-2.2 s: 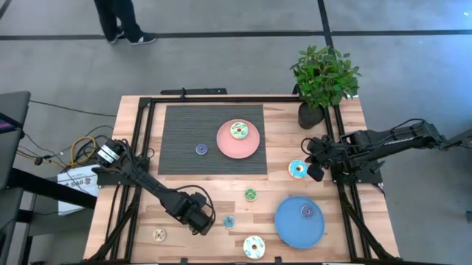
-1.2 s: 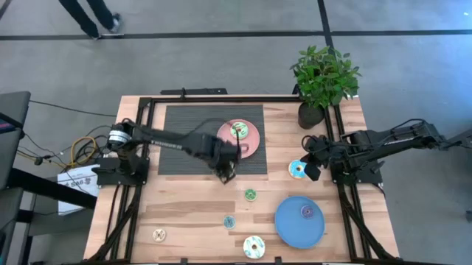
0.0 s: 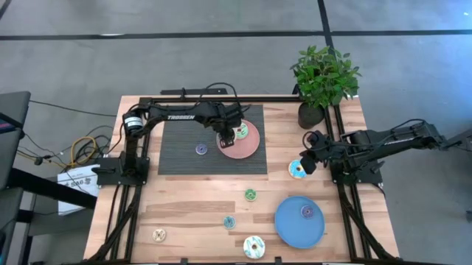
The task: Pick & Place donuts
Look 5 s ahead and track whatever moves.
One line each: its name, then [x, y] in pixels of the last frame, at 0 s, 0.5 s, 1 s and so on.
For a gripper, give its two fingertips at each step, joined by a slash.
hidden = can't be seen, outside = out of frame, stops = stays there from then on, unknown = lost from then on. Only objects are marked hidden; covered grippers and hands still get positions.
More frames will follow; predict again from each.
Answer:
robot's left gripper: [227, 127]/[228, 134] [227, 128]/[228, 135] [225, 126]/[228, 137] [219, 126]/[224, 136] [223, 149]/[227, 156] [226, 186]/[226, 186] [207, 183]/[207, 183] [192, 184]/[192, 184] stops
robot's right gripper: [301, 154]/[301, 154] [301, 154]/[301, 154] [301, 154]/[301, 154] [301, 154]/[301, 154] [301, 154]/[301, 154] [286, 162]/[286, 162] [267, 175]/[267, 175] [251, 191]/[255, 187] [251, 195]/[258, 187] [250, 195]/[256, 190] [253, 195]/[257, 191]

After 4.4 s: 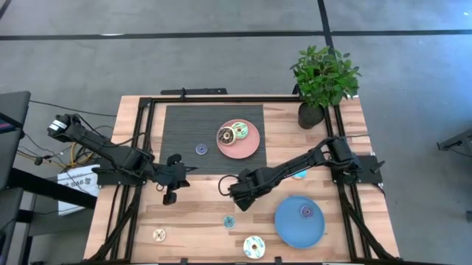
robot's right gripper: [250, 195]/[256, 189] [252, 195]/[256, 191] [256, 193]/[258, 191] [283, 204]/[283, 203] [292, 207]/[293, 206] [296, 205]/[299, 203] [295, 206]/[303, 202] [298, 200]/[308, 196] [289, 181]/[299, 178] [287, 176]/[297, 173] [287, 176]/[297, 173]

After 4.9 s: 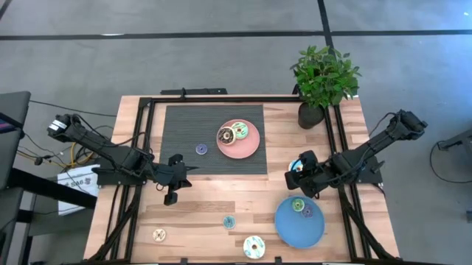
large blue sprinkled donut: [298, 169] [298, 169] [298, 169] [298, 169] [298, 169] [298, 169] [291, 165] [275, 155] [256, 143] [249, 140] [249, 140]
robot's left gripper: [192, 186]/[192, 186] [192, 186]/[192, 186] [192, 186]/[192, 186] [192, 186]/[192, 186] [192, 186]/[192, 186] [192, 184]/[192, 184] [192, 184]/[192, 184] [192, 184]/[192, 184] [194, 179]/[194, 179] [195, 177]/[195, 177] [195, 175]/[195, 175]
robot's right gripper: [287, 176]/[297, 173] [287, 176]/[297, 173] [285, 173]/[295, 171] [294, 162]/[305, 161] [300, 169]/[311, 167] [300, 169]/[311, 168] [299, 170]/[306, 170] [285, 164]/[290, 164] [250, 138]/[254, 137] [249, 140]/[254, 138] [248, 138]/[258, 134]

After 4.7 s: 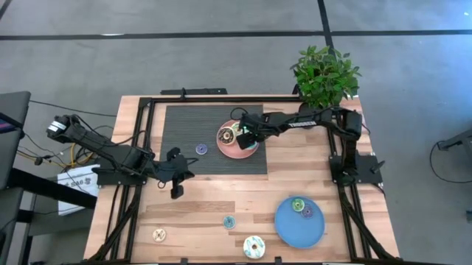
robot's left gripper: [195, 175]/[195, 175] [195, 175]/[195, 175] [195, 176]/[195, 176] [194, 177]/[194, 180] [193, 173]/[197, 182] [191, 179]/[199, 187] [175, 215]/[185, 220] [161, 220]/[172, 225] [156, 225]/[166, 230] [156, 225]/[166, 231] [165, 225]/[174, 231]
robot's right gripper: [249, 140]/[255, 137] [250, 136]/[259, 132] [264, 146]/[273, 140] [276, 173]/[276, 172] [282, 179]/[282, 179] [293, 177]/[293, 177] [306, 174]/[306, 174] stops

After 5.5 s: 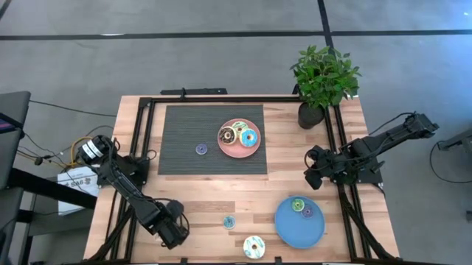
small cream donut: [159, 235] hidden hidden hidden hidden hidden hidden hidden [252, 187] [282, 195] [287, 206]
robot's left gripper: [164, 223]/[178, 234] [156, 226]/[170, 237] [151, 229]/[165, 242] [153, 231]/[166, 244] [154, 232]/[166, 244] [156, 235]/[165, 243] [161, 235]/[170, 242] [202, 217]/[211, 222] [253, 184]/[258, 190] [279, 187]/[285, 198] [285, 203]/[289, 213]

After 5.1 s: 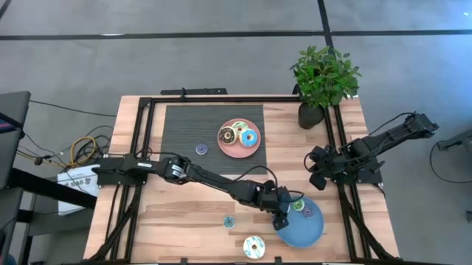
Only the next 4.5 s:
small cream donut: [286, 208] [287, 211] [289, 214] [295, 214] stops
robot's left gripper: [284, 203]/[288, 214] [290, 207]/[293, 218] [290, 207]/[293, 219] [288, 204]/[293, 218] [290, 193]/[293, 206] [274, 198]/[274, 199] [259, 197]/[259, 197] [221, 184]/[221, 184] [201, 172]/[201, 172] [196, 157]/[198, 161]
robot's right gripper: [310, 170]/[310, 170] [310, 170]/[310, 170] [309, 171]/[309, 171] [309, 171]/[309, 171] [308, 171]/[308, 171] [307, 171]/[307, 171] [305, 172]/[305, 172] [293, 169]/[293, 169] [273, 167]/[273, 167] [275, 167]/[275, 167]

